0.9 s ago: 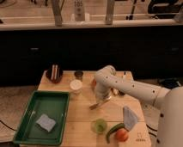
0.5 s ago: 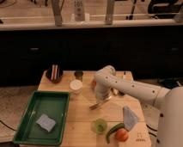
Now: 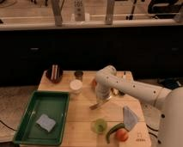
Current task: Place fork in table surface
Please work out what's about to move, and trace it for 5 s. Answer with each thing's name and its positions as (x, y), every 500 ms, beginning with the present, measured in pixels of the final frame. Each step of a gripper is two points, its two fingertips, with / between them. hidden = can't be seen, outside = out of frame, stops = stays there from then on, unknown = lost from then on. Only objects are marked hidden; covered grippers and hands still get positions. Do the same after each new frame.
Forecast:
robot's right gripper: (103, 109)/(95, 101) (106, 112)/(94, 98) (106, 113)/(94, 99) stops

